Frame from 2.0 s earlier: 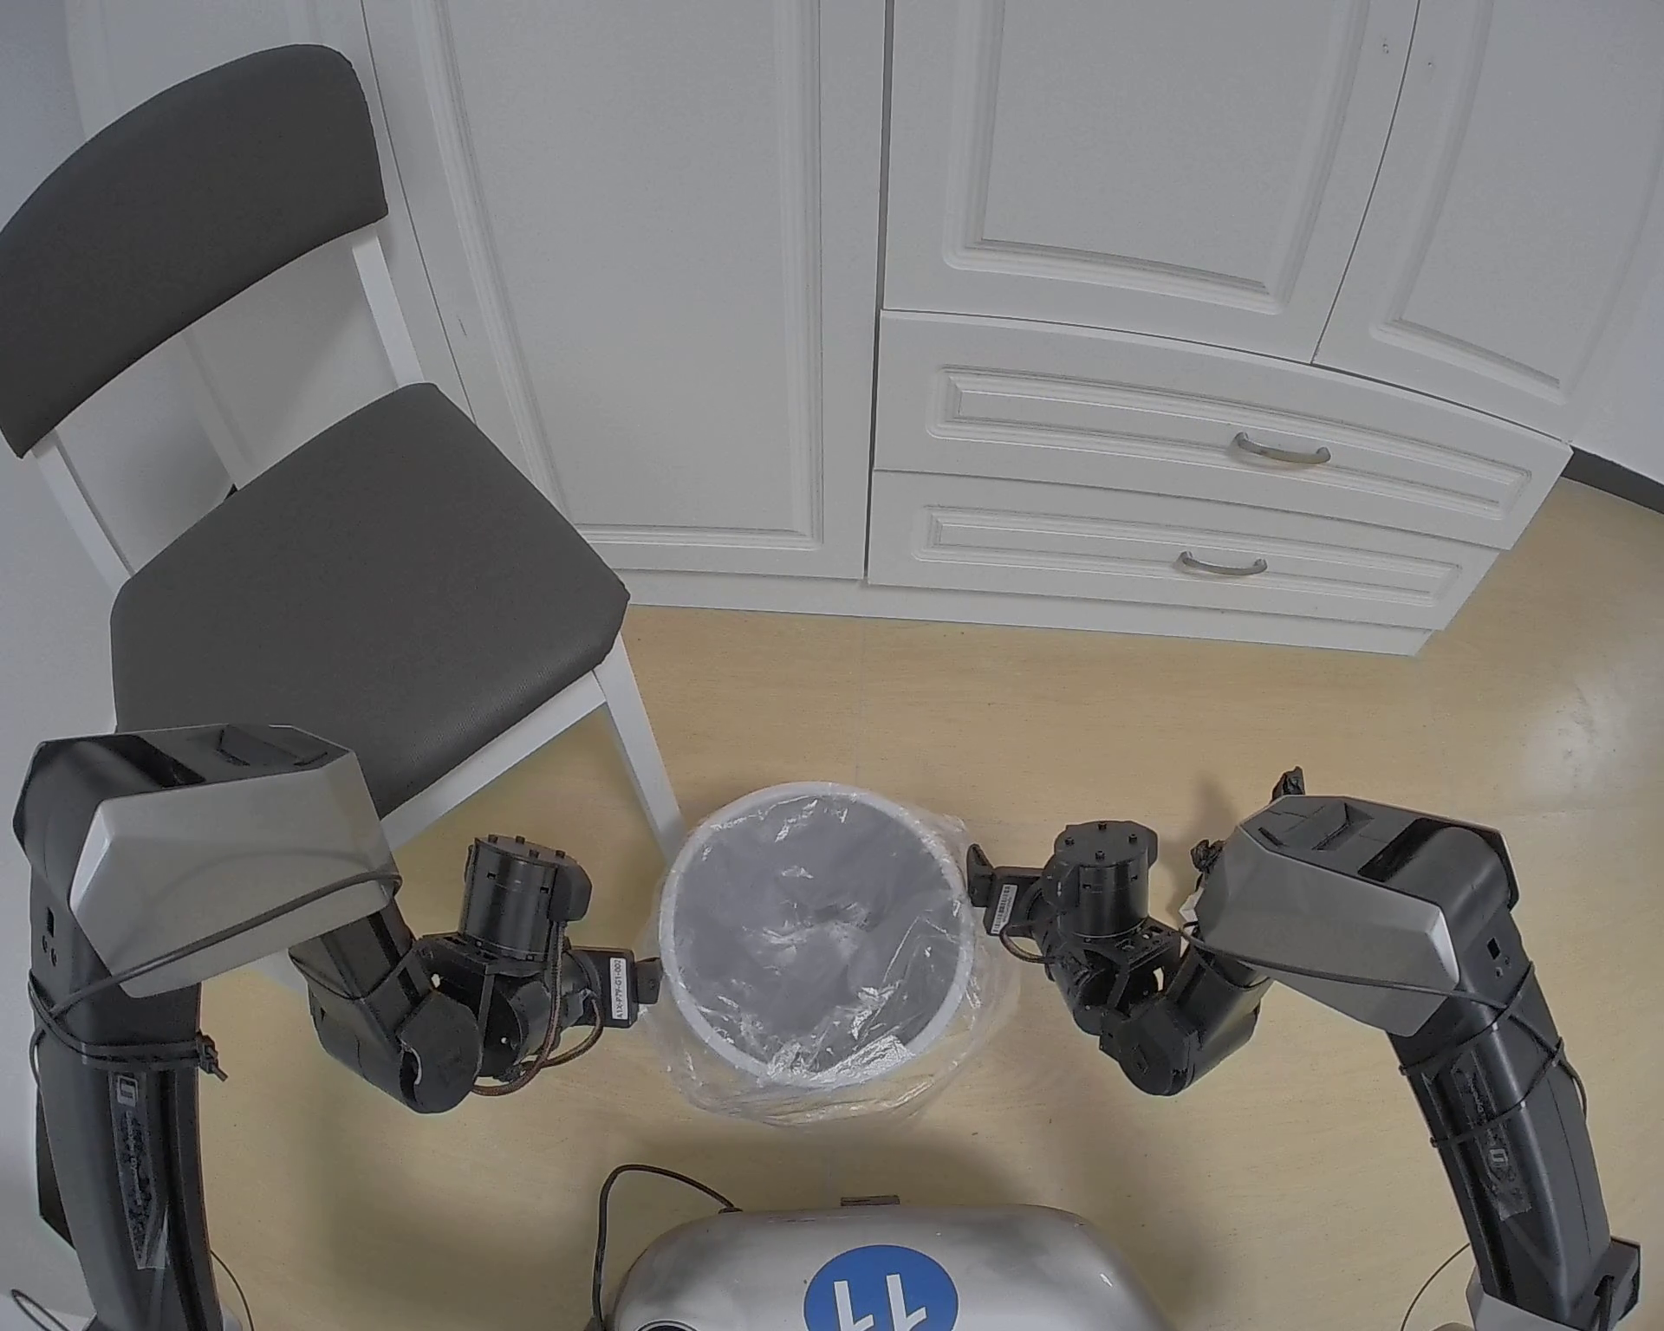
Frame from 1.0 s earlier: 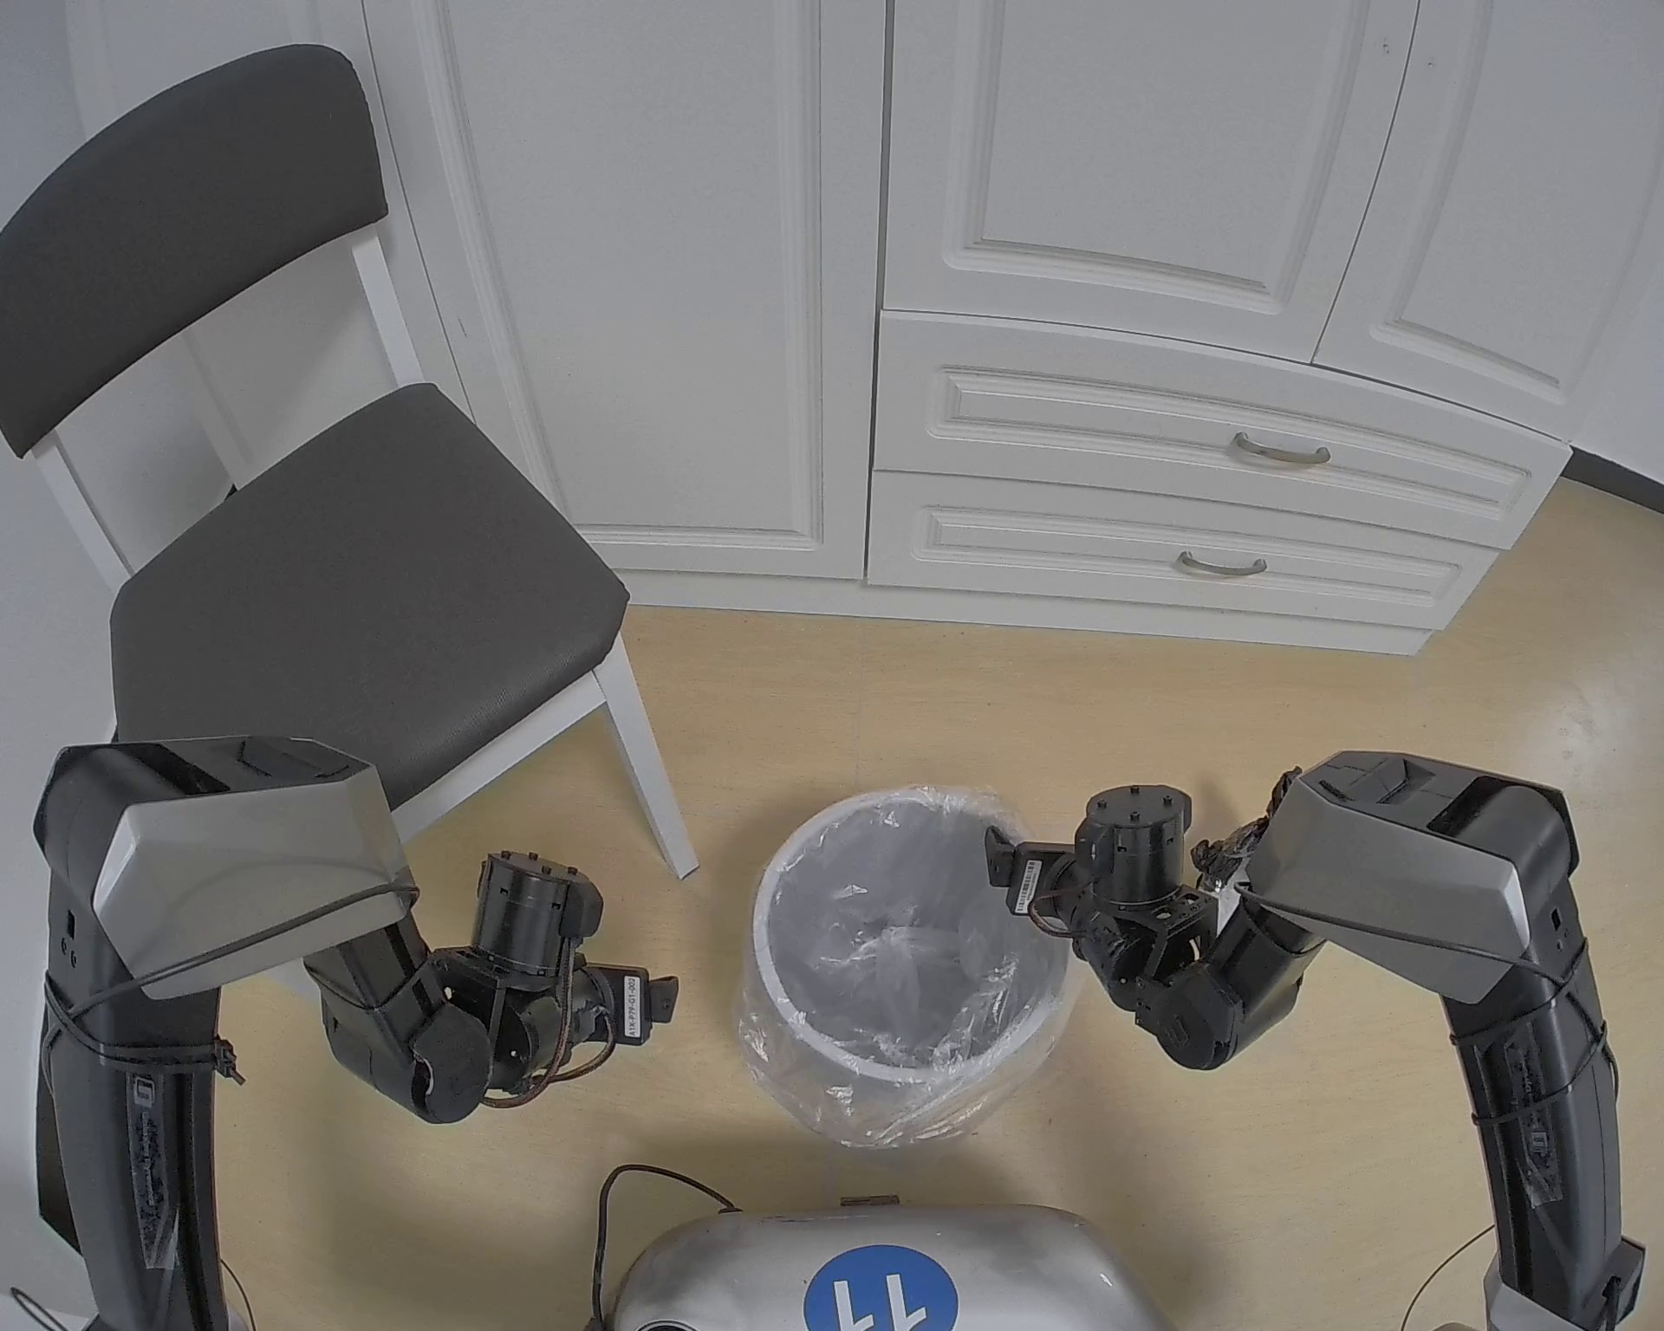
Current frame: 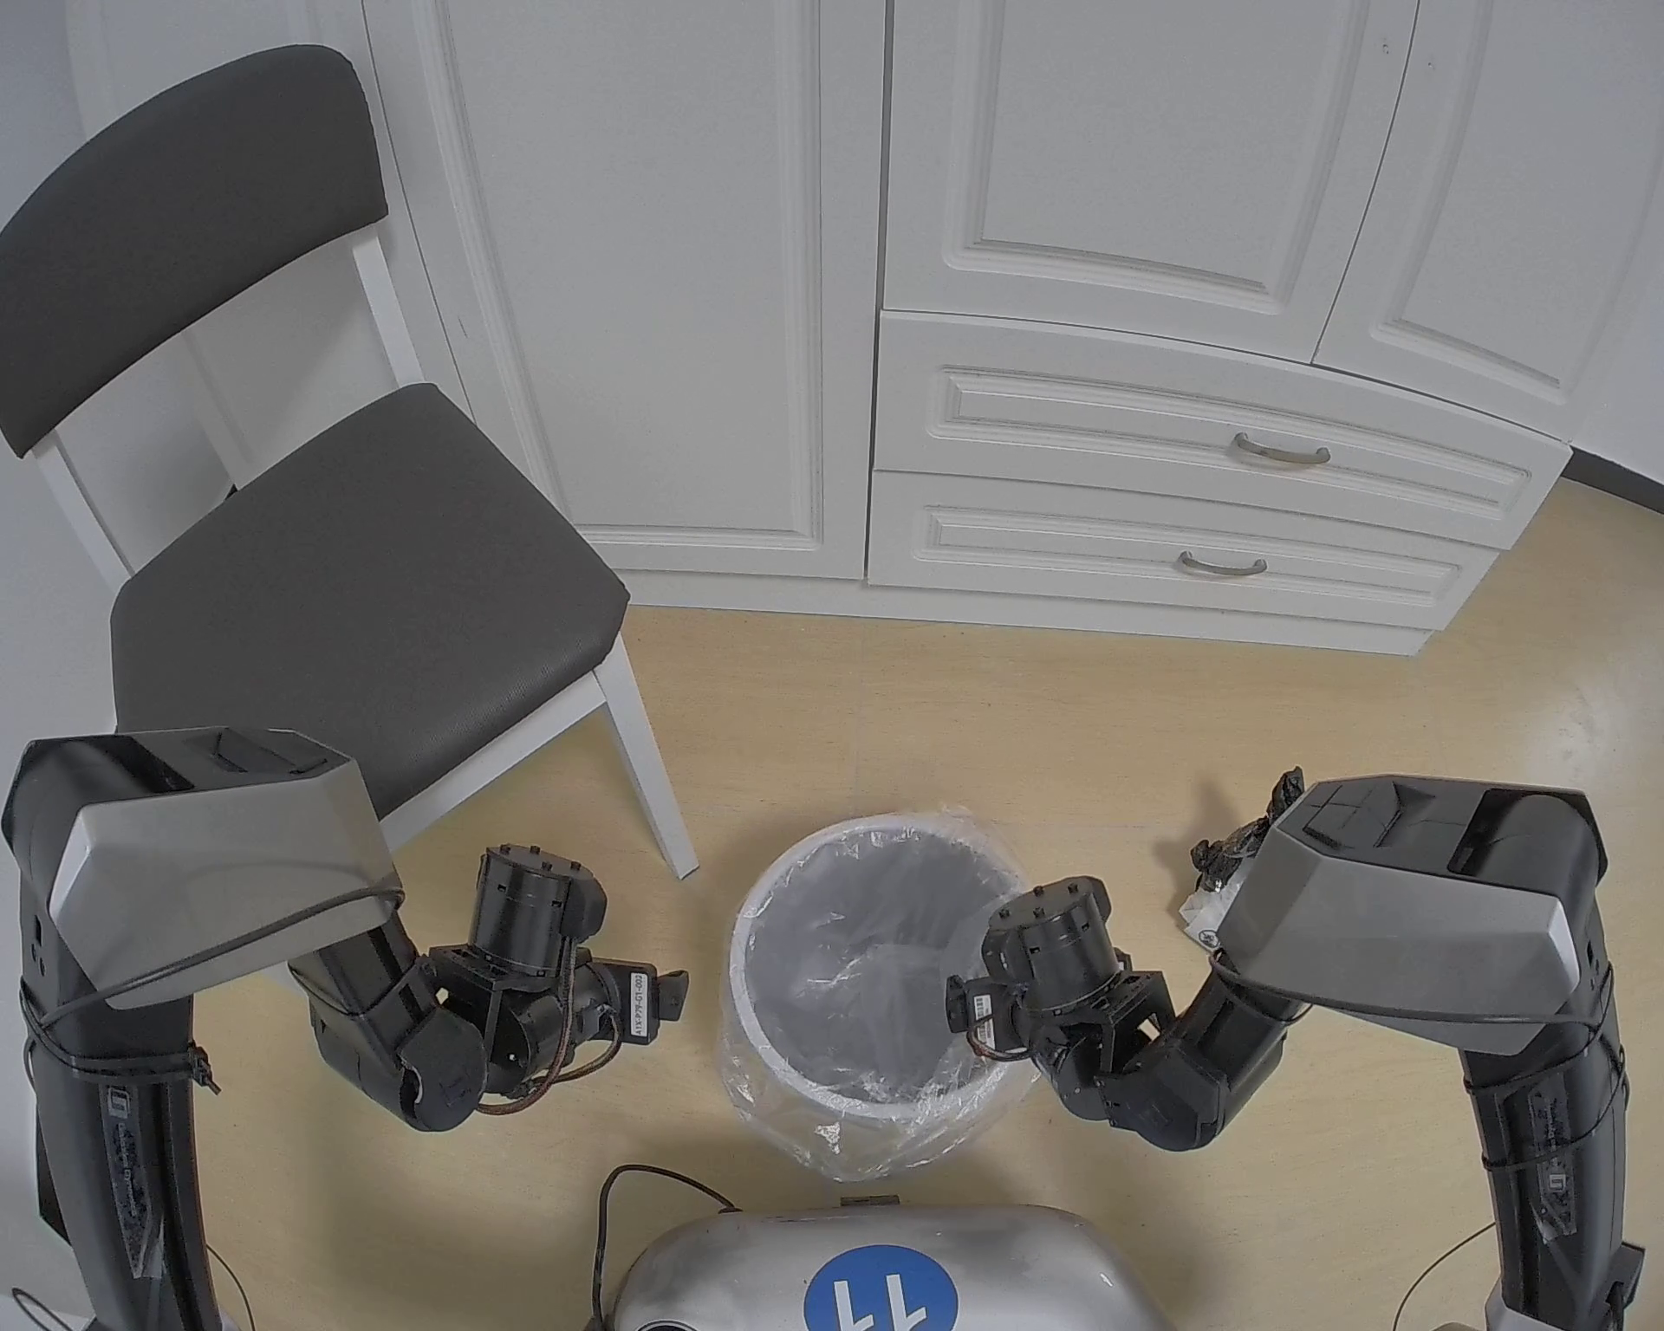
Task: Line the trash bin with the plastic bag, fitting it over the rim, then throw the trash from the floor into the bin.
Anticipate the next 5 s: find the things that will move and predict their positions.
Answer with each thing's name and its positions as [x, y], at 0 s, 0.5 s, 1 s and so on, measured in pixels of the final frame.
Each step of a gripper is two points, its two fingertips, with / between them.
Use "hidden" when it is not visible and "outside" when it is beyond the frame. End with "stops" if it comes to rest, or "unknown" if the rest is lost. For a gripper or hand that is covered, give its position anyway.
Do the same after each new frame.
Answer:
robot's left gripper: [560, 962]/[681, 977] [559, 961]/[680, 975] [553, 953]/[676, 968] [560, 952]/[694, 989] [517, 937]/[658, 989] [472, 915]/[619, 972] [455, 896]/[603, 953] [454, 894]/[603, 953] [447, 883]/[599, 953] [424, 856]/[577, 927] [421, 856]/[574, 927]
robot's right gripper: [960, 980]/[1081, 954] [998, 973]/[1119, 940] [981, 891]/[1109, 866] [1077, 873]/[1209, 848] [1204, 785]/[1320, 787] [1226, 774]/[1326, 798] [1263, 796]/[1342, 832] [1243, 837]/[1314, 877] [1212, 857]/[1282, 898] [1214, 877]/[1280, 915] [1246, 912]/[1250, 914]

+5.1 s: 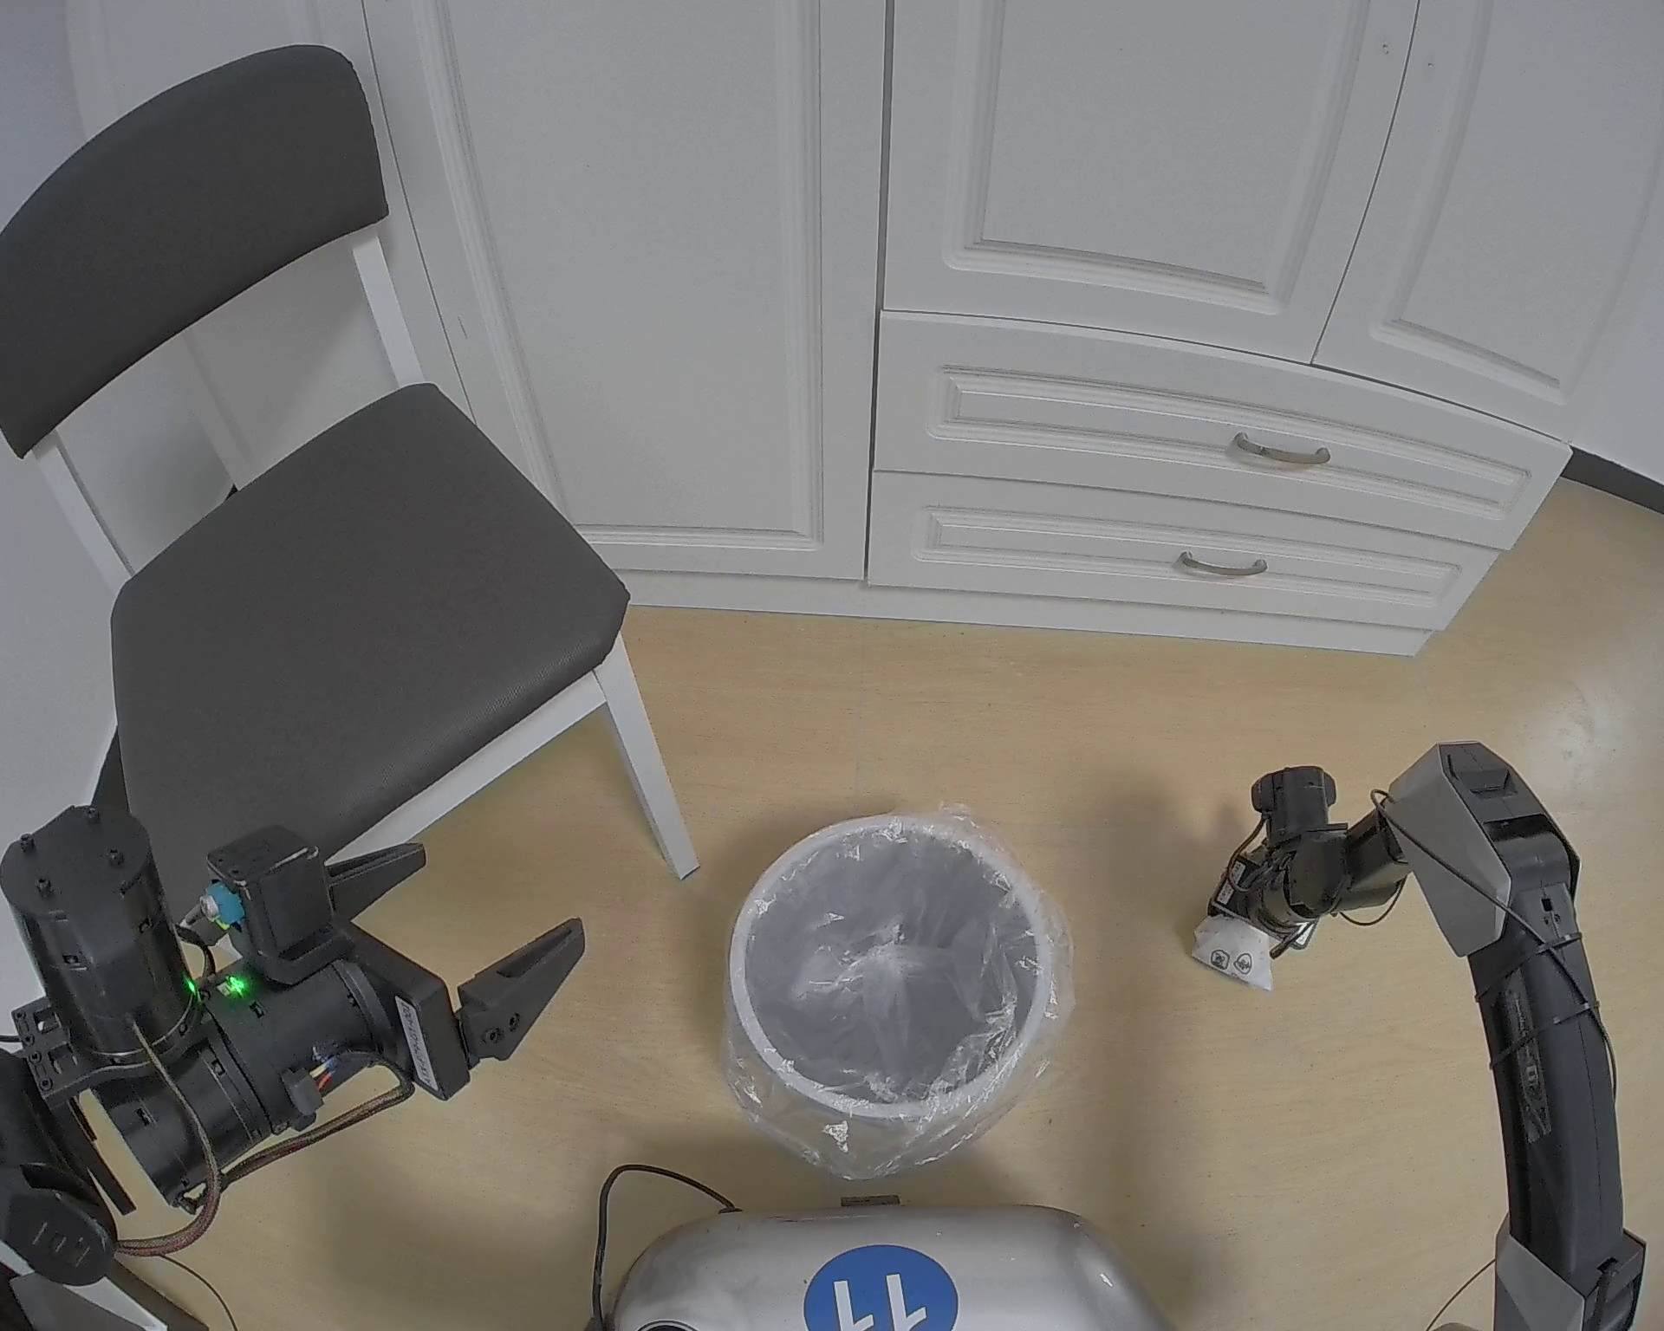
crumpled black and white plastic trash: [1251, 889] [1287, 902] [1318, 858] [1324, 767] [1330, 676] [1334, 533] [1131, 658] [991, 816] [966, 859] [940, 902] [915, 936]
robot's left gripper: [422, 857]/[575, 929] [435, 866]/[591, 946] [414, 846]/[575, 929] [341, 780]/[508, 876] [231, 711]/[395, 807] [157, 675]/[317, 768] [120, 590]/[278, 670] [87, 558]/[242, 625] [82, 560]/[237, 636] [92, 563]/[248, 645] [96, 566]/[253, 648]
robot's right gripper: [1247, 910]/[1251, 912] [1282, 927]/[1286, 928] [1305, 903]/[1311, 902] [1286, 811]/[1292, 809] [1295, 772]/[1302, 769] [1286, 596]/[1293, 594] [1067, 738]/[1075, 736] [954, 883]/[961, 881] [904, 923]/[911, 922] [901, 965]/[907, 965] [884, 977]/[889, 977]

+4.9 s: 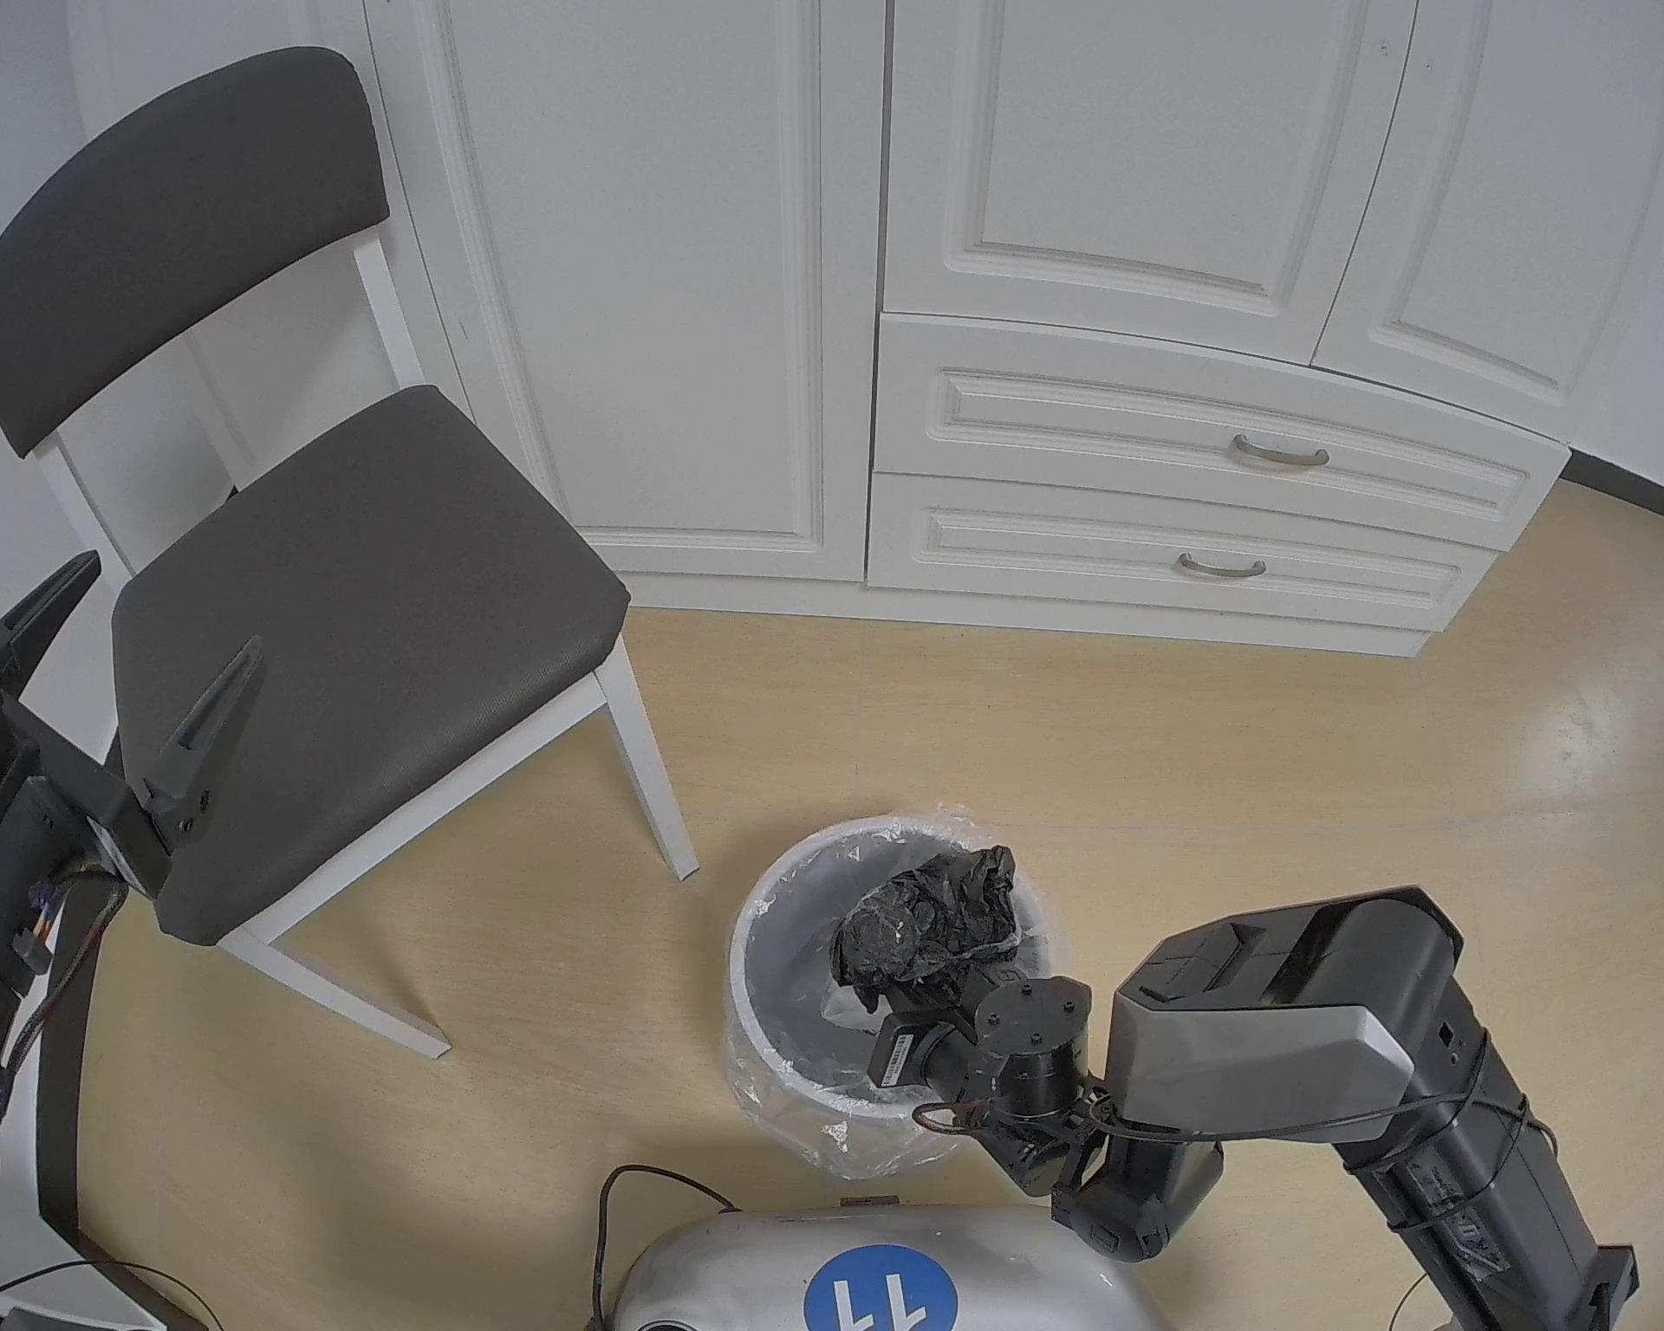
crumpled black and white plastic trash: [920, 936] [910, 943] [885, 959] [862, 974] stops
robot's left gripper: [94, 565]/[251, 647] [102, 573]/[261, 662] [102, 573]/[260, 662] [97, 571]/[256, 660] [99, 574]/[257, 664] [102, 577]/[260, 667] [149, 666]/[302, 748] [105, 737]/[248, 788] [45, 792]/[181, 841] outside/[104, 863] outside/[31, 906]
robot's right gripper: [890, 979]/[896, 979] [878, 981]/[884, 981] [872, 986]/[884, 986] [808, 1000]/[922, 988] [813, 982]/[933, 966] [894, 914]/[1022, 887] [1094, 817]/[1221, 792] [1221, 794]/[1344, 774] [1357, 850]/[1474, 829] [1516, 950]/[1618, 919] [1634, 1027]/outside

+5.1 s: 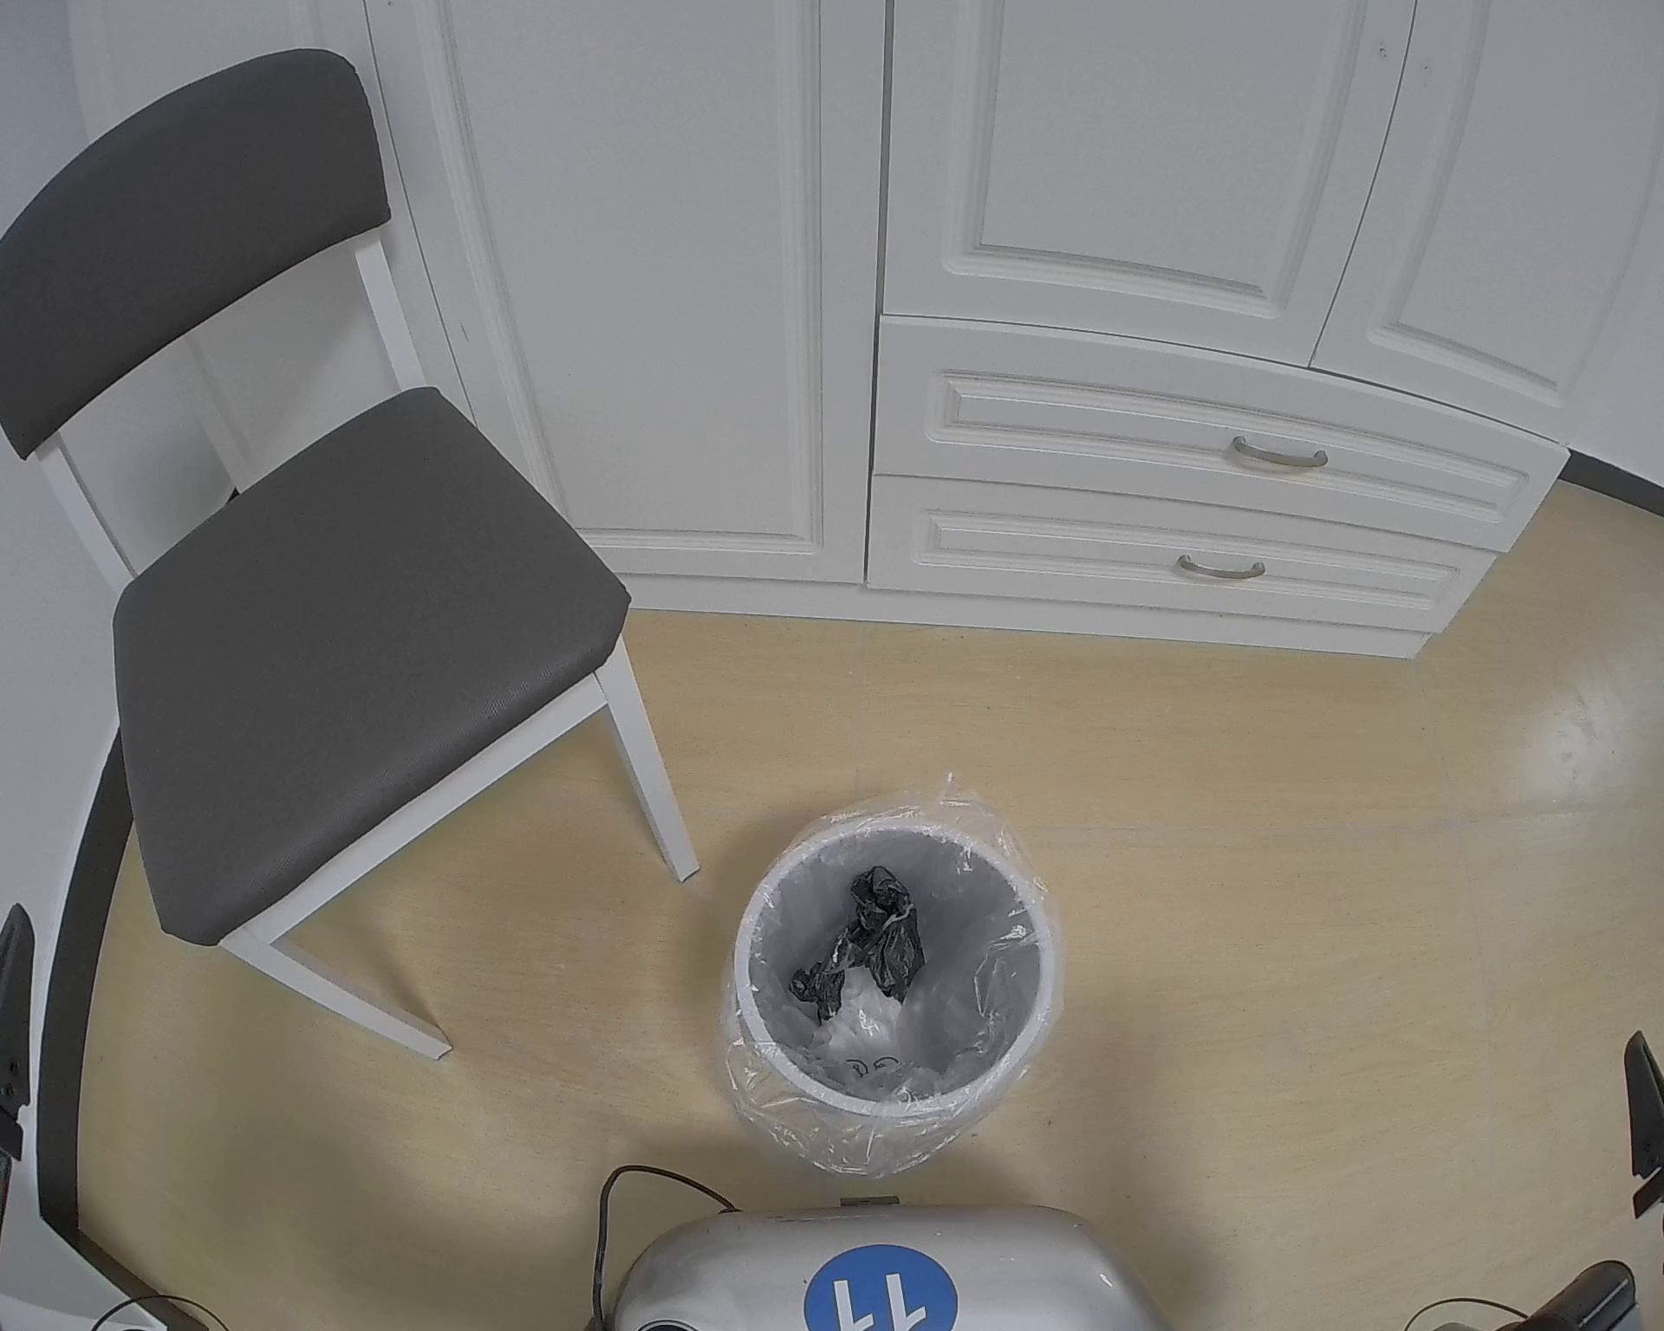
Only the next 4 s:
robot's left gripper: outside/[19, 912] outside outside outside/[19, 1042] [5, 1071]/[129, 1137] [49, 1095]/[171, 1158] [75, 1117]/[196, 1180] stops
robot's right gripper: [1637, 1039]/outside [1602, 1085]/outside [1569, 1112]/[1653, 1057] [1562, 1119]/[1649, 1063] [1562, 1119]/[1648, 1064] [1562, 1119]/[1648, 1064] [1555, 1126]/[1645, 1065] [1545, 1137]/[1636, 1073] [1546, 1136]/[1636, 1073]

